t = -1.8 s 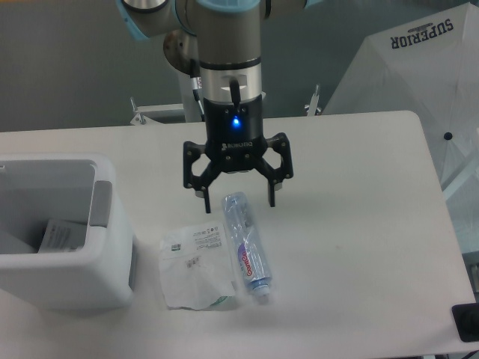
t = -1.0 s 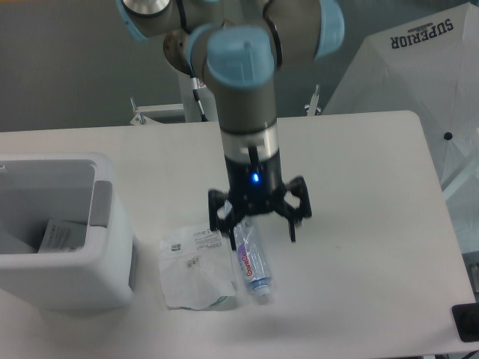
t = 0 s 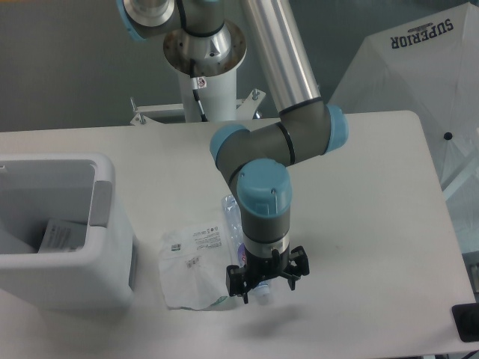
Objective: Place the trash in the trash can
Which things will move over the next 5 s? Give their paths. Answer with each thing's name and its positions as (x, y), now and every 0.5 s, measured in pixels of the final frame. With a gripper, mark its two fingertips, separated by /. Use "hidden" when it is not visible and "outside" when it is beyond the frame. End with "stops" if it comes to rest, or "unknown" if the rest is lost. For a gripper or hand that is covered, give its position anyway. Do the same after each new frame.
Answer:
clear plastic bottle: (246, 245) (246, 245) (246, 245) (246, 245) (246, 246) (244, 246) (259, 242) (254, 235) (220, 220) (126, 195) (104, 212)
gripper: (290, 287)/(247, 299) (288, 289)/(247, 301) (286, 291)/(246, 303) (283, 291)/(247, 302) (277, 293)/(250, 301) (270, 294)/(255, 298) (280, 291)/(266, 295) (329, 285)/(309, 292) (257, 256)/(230, 263) (123, 224)/(90, 227) (16, 250)/outside

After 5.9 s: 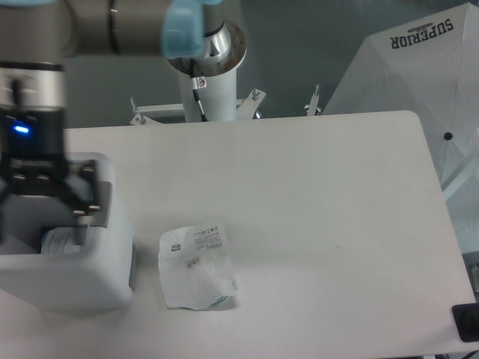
white plastic wrapper: (196, 267) (196, 267) (196, 267) (196, 267) (196, 267) (194, 265) (175, 252) (157, 239) (138, 227) (59, 219) (39, 218)
gripper: (54, 242)/outside (249, 253)/(198, 270) (264, 278)/(223, 293) (258, 281)/(218, 293) (252, 287)/(214, 298) (230, 291)/(214, 295) (232, 288)/(229, 289) (272, 268)/(268, 269) (169, 234)/(163, 235) (48, 225)/(41, 225) (11, 245)/(4, 245)

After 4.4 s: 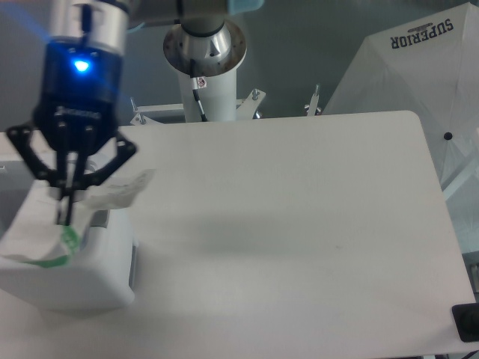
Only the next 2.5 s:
white plastic wrapper: (64, 218) (41, 221) (35, 210) (42, 210) (48, 220) (54, 236)
gripper: (64, 220)/(57, 219) (15, 249)/(8, 248) (8, 234)/(2, 233) (25, 229)/(16, 227) (54, 218)/outside (149, 188)/(82, 186)

